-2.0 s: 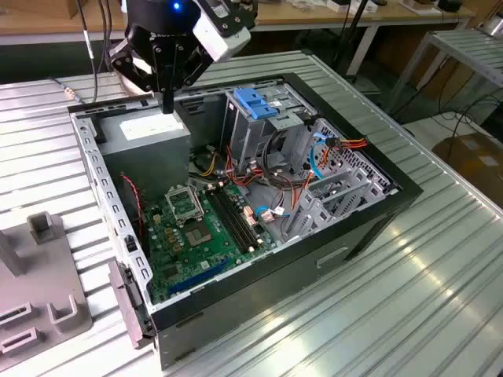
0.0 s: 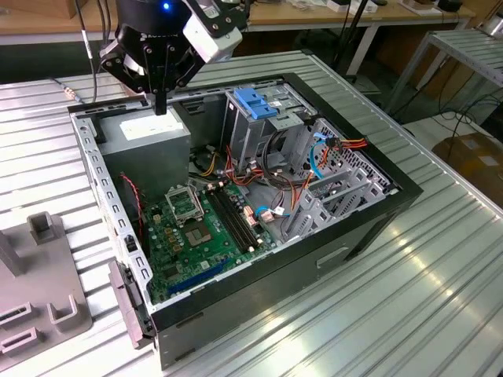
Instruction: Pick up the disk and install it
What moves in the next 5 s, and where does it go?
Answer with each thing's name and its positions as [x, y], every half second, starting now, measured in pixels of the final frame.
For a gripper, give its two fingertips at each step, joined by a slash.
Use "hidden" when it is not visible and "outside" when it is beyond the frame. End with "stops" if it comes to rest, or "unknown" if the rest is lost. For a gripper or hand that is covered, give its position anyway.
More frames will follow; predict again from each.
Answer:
gripper: [162, 114]/[162, 114] [161, 114]/[161, 114] [160, 114]/[160, 114] [159, 115]/[159, 115] [158, 115]/[158, 115] [157, 115]/[157, 115] [156, 115]/[156, 115] [155, 115]/[155, 115] [154, 116]/[153, 116] stops

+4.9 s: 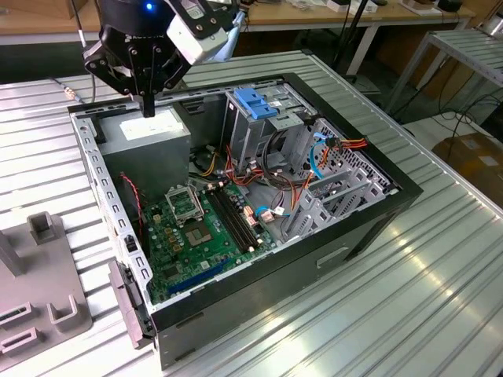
gripper: [151, 116]/[151, 116] [148, 117]/[148, 117] [146, 117]/[146, 117] [143, 118]/[143, 118] [141, 118]/[141, 118] [139, 119]/[138, 119] [135, 120]/[135, 120] [132, 120]/[132, 120] [130, 121]/[130, 121] [127, 121]/[127, 121] [124, 122]/[124, 122]

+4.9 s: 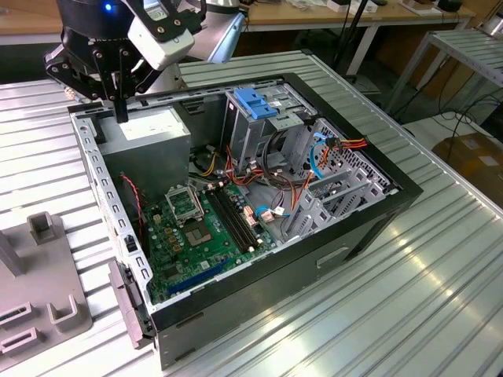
gripper: [124, 122]/[124, 122] [122, 122]/[122, 122] [120, 123]/[120, 123] [116, 123]/[116, 123] [114, 124]/[114, 124] [112, 124]/[112, 124] [109, 125]/[109, 125] [106, 125]/[106, 125] [104, 126]/[103, 126] [101, 126]/[101, 126] [98, 127]/[98, 127]

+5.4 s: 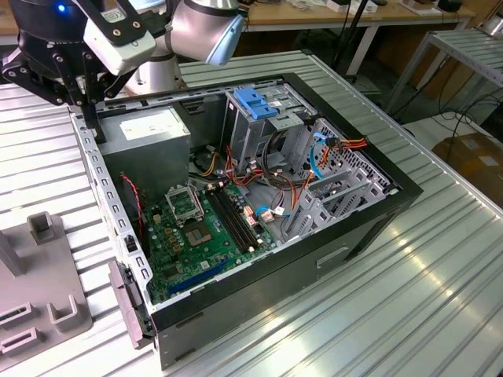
gripper: [96, 128]/[96, 128] [93, 128]/[93, 128] [90, 129]/[90, 129] [88, 129]/[87, 129] [85, 130]/[84, 130] [82, 131]/[82, 131] [79, 131]/[79, 131] [76, 132]/[76, 132] [71, 133]/[71, 133] [68, 133]/[68, 133] [64, 134]/[64, 134]

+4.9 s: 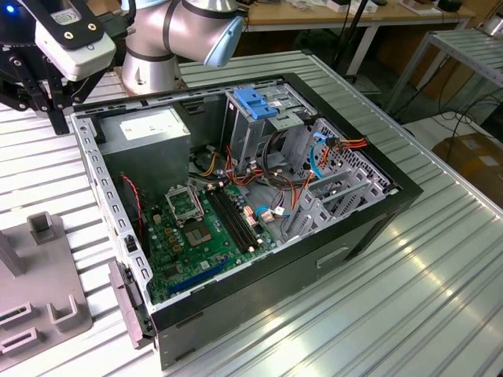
gripper: [65, 134]/[65, 134] [60, 135]/[60, 135] [55, 136]/[55, 136] [50, 137]/[50, 137] [47, 138]/[47, 138] [43, 139]/[43, 139] [37, 140]/[37, 140] [32, 141]/[32, 141] [27, 142]/[27, 142] [22, 143]/[21, 143] [16, 144]/[16, 144]

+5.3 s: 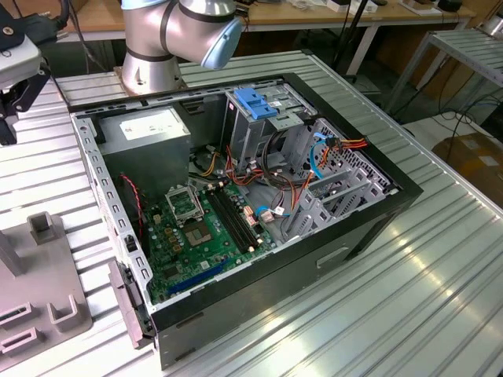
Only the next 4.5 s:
gripper: [14, 145]/[13, 145] [9, 146]/[8, 146] [3, 147]/[3, 147] outside outside outside outside outside outside outside

